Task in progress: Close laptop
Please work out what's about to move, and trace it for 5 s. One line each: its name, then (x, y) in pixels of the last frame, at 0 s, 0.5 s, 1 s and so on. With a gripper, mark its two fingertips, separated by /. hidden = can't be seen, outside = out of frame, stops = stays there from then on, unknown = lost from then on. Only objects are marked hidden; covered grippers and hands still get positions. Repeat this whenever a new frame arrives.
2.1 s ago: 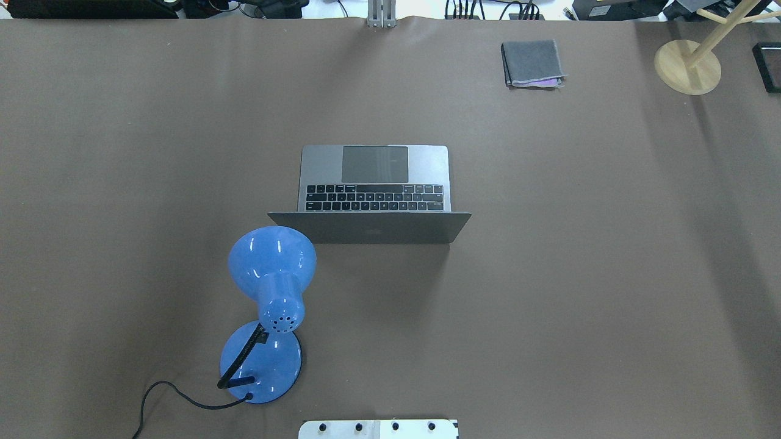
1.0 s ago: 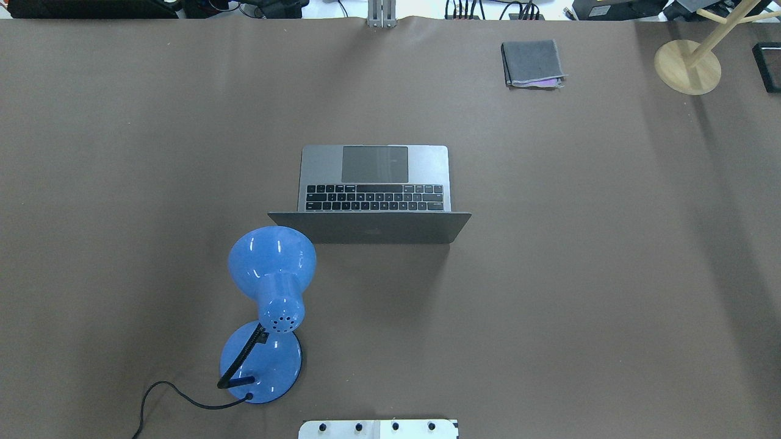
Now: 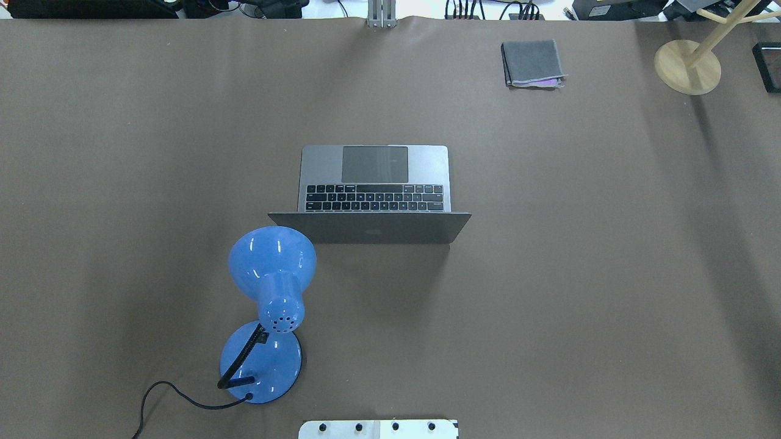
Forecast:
robot's left gripper: outside outside outside (21, 152)/(57, 160) (74, 181)/(102, 186) (139, 203)/(139, 203) (186, 226)/(186, 226) (215, 244)/(215, 244) (242, 251)/(242, 251) (272, 252)/(272, 252) (284, 246)/(284, 246)
robot's right gripper: outside outside (739, 183)/outside (665, 208)/(708, 215) (621, 241)/(655, 249) (600, 267)/(600, 267) (568, 293)/(568, 293) (513, 288)/(513, 288) (476, 288)/(476, 288) (460, 281)/(460, 281) (453, 275)/(453, 275)

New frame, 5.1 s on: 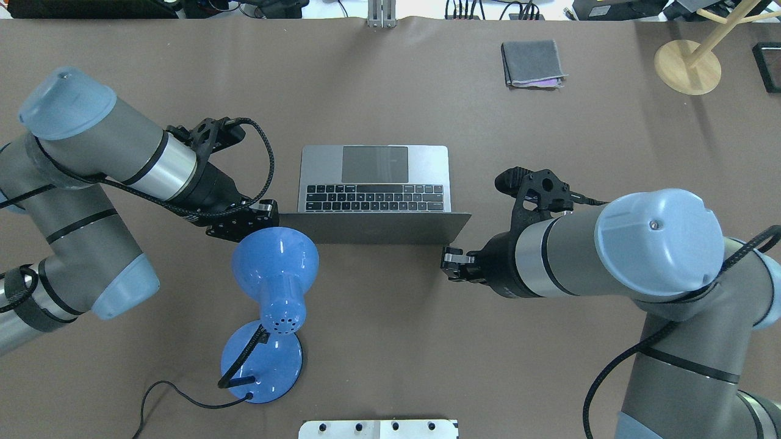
robot's left gripper: (284, 246)/(284, 246) (286, 245)/(286, 245) (288, 244)/(288, 244) (286, 238)/(286, 238) (292, 213)/(292, 213) (291, 186)/(291, 186) (298, 164)/(298, 164) (299, 145)/(299, 145) (305, 131)/(305, 131) (305, 125)/(305, 125) (311, 142)/(311, 142)
robot's right gripper: (452, 274)/(452, 274) (440, 252)/(440, 252) (446, 226)/(446, 226) (447, 213)/(447, 213) (448, 201)/(448, 201) (442, 184)/(442, 184) (439, 165)/(439, 165) (435, 153)/(435, 153) (427, 143)/(427, 143) stops

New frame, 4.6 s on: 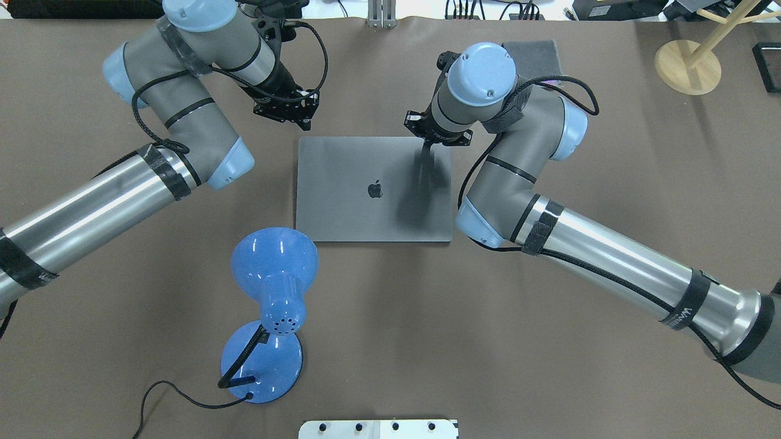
robot's left gripper: (307, 126)/(307, 126) (313, 145)/(313, 145) (317, 133)/(317, 133) (302, 117)/(304, 117) (186, 105)/(221, 110) outside/(24, 94) outside outside outside outside outside
robot's right gripper: (427, 142)/(427, 142) (427, 140)/(427, 140) (431, 121)/(431, 121) (479, 101)/(481, 101) (563, 95)/(594, 99) (710, 140)/(757, 136) outside outside outside outside outside

